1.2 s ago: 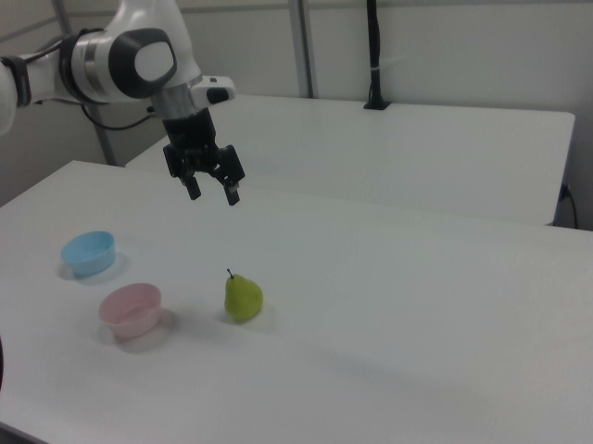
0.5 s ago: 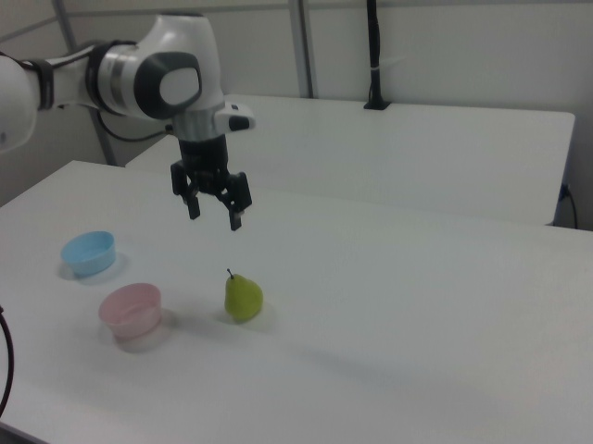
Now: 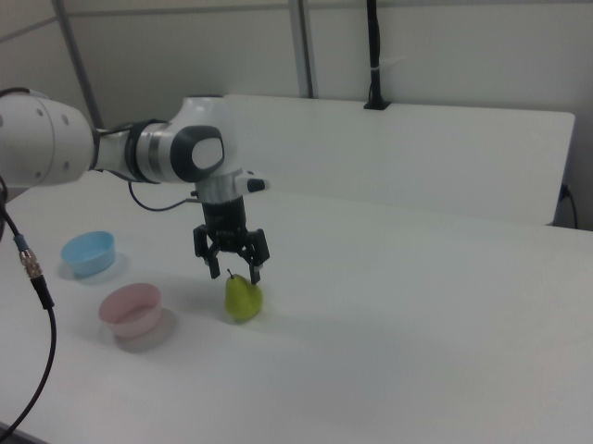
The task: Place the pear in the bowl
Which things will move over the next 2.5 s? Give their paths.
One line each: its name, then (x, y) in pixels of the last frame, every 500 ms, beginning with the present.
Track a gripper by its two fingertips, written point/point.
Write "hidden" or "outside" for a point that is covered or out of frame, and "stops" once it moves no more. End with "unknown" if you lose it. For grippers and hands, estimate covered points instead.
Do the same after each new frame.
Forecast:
green pear: (243, 297) (238, 274) (206, 256) (125, 251) (130, 275) (135, 299)
gripper: (255, 282)/(218, 278) (256, 295)/(230, 294) (233, 242)/(207, 239) (140, 252)/(113, 253) (144, 286)/(117, 287) (164, 242)/(125, 242)

